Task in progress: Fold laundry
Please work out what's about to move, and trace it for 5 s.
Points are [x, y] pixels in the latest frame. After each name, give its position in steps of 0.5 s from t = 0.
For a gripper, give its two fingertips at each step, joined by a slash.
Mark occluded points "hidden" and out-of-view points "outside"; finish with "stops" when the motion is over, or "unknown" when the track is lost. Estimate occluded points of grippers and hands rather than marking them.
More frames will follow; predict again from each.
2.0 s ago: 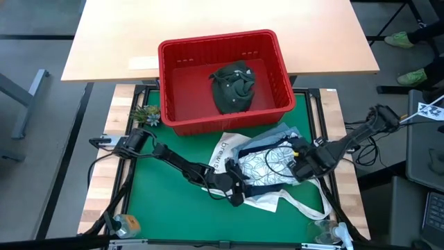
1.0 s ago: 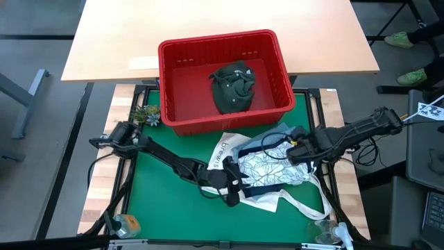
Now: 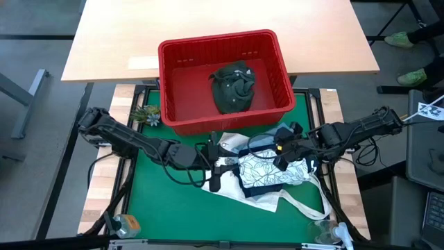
dark green buttoned shirt: [232, 87] [232, 87] [232, 87] [232, 87] [232, 87] [232, 87] [232, 87] [232, 87] [232, 87] [231, 83] [231, 75]
robot's left gripper: [240, 157]/[241, 165] [235, 153]/[236, 162] [235, 152]/[236, 161] [236, 137]/[238, 145] [236, 124]/[239, 131] [236, 121]/[239, 128] [236, 121]/[239, 128] [236, 120]/[239, 127] [236, 120]/[239, 127] [235, 122]/[238, 128] [230, 111]/[235, 117]
robot's right gripper: [271, 148]/[274, 142] [266, 141]/[269, 135] [254, 111]/[259, 107] [248, 88]/[257, 81] [247, 80]/[255, 74] [243, 83]/[250, 76] [243, 82]/[250, 75] [241, 86]/[248, 79] [244, 83]/[244, 83] [238, 72]/[238, 71] [237, 51]/[237, 51]

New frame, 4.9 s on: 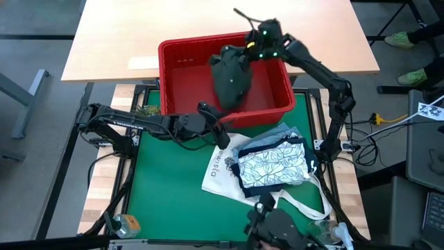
dark green buttoned shirt: [230, 76] [234, 73] [259, 71] [272, 75] [271, 77] [268, 81] [266, 84] [267, 87] [268, 90] [269, 93] [270, 94]
robot's left gripper: [231, 114]/[235, 120] [229, 102]/[233, 108] [224, 90]/[229, 95] [233, 82]/[237, 89] [237, 90]/[240, 97] [238, 84]/[241, 92] [246, 100]/[247, 108] [245, 102]/[246, 109] [244, 105]/[245, 111] [246, 114]/[246, 121] [249, 119]/[248, 126]
robot's right gripper: [237, 54]/[237, 54] [247, 42]/[247, 42] [285, 32]/[285, 31] [303, 35]/[303, 35] [299, 39]/[299, 39] [293, 42]/[293, 42] [284, 46]/[284, 45] [284, 47]/[284, 47] [290, 58]/[290, 57] stops

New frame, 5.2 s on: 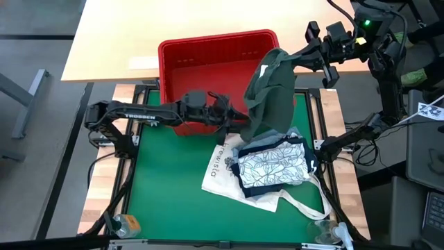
dark green buttoned shirt: [270, 94] [270, 94] [281, 99] [306, 110] [325, 131] [300, 143] [268, 149] [248, 159] [243, 159] stops
robot's left gripper: [249, 119]/[249, 126] [249, 118]/[250, 124] [252, 123]/[252, 124] [252, 132]/[252, 132] [249, 154]/[249, 154] [244, 192]/[244, 192] [216, 204]/[216, 204] [192, 213]/[192, 213] [190, 207]/[190, 207] [189, 201]/[189, 201] [189, 200]/[189, 200]
robot's right gripper: [290, 59]/[290, 58] [290, 58]/[290, 58] [291, 59]/[291, 59] [335, 67]/[335, 67] [397, 79]/[397, 78] [339, 89]/[338, 89] [270, 112]/[270, 112] [225, 135]/[225, 134] [211, 128]/[211, 127] [209, 124]/[209, 123] [209, 122]/[209, 121]

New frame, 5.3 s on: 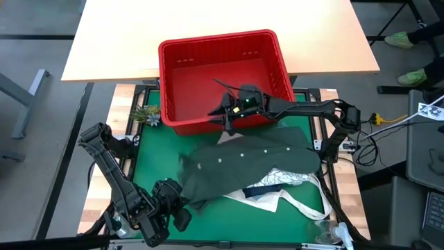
robot's left gripper: [189, 200]/[189, 200] [187, 203]/[187, 203] [177, 202]/[177, 202] [171, 199]/[171, 199] [172, 199]/[172, 199] [174, 197]/[174, 197] stops
robot's right gripper: [208, 121]/[208, 115] [229, 113]/[227, 103] [281, 129]/[277, 120] [288, 150]/[288, 143] [285, 166]/[287, 158] [283, 174]/[283, 166] [283, 173]/[284, 166] [287, 172]/[288, 165] [288, 171]/[289, 163] [290, 170]/[290, 167] [285, 143]/[286, 143]

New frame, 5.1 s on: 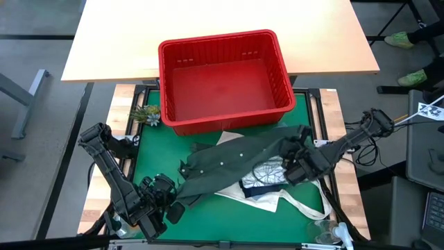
dark green buttoned shirt: [234, 160] [227, 161] [225, 162] [226, 162] [227, 162] [227, 162] [227, 162] [227, 162] [227, 162] [226, 162] [229, 169]
robot's left gripper: [174, 195]/[174, 195] [174, 195]/[174, 195] [175, 194]/[175, 194] [175, 194]/[175, 194] [175, 194]/[175, 194] [175, 194]/[175, 194] [175, 194]/[175, 194] [175, 194]/[175, 194] [176, 194]/[176, 194] [176, 193]/[176, 193] [162, 201]/[162, 201]
robot's right gripper: [285, 138]/[285, 138] [288, 122]/[288, 121] [288, 116]/[288, 115] [286, 119]/[288, 115] [290, 134]/[292, 127] [283, 143]/[284, 136] [283, 142]/[284, 135] [281, 141]/[281, 136] [283, 139]/[283, 139] [287, 138]/[287, 138] [292, 157]/[292, 157]

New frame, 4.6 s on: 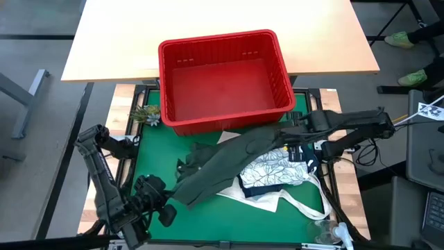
dark green buttoned shirt: [225, 162] [231, 171] [240, 181] [243, 185] stops
robot's left gripper: [174, 193]/[174, 193] [161, 204]/[161, 204] [164, 225]/[164, 225] [167, 236]/[168, 237] [190, 235]/[193, 244] [202, 238]/[203, 248] [198, 240]/[198, 249] [198, 239]/[198, 248] [198, 235]/[198, 243] outside outside
robot's right gripper: [287, 138]/[287, 138] [295, 164]/[295, 164] [309, 194]/[309, 194] [313, 218]/[313, 218] [313, 219]/[313, 219] [313, 219]/[313, 219] [313, 219]/[313, 219] [313, 219]/[313, 219] [313, 218]/[313, 218] [316, 220]/[316, 220] [315, 215]/[315, 214]

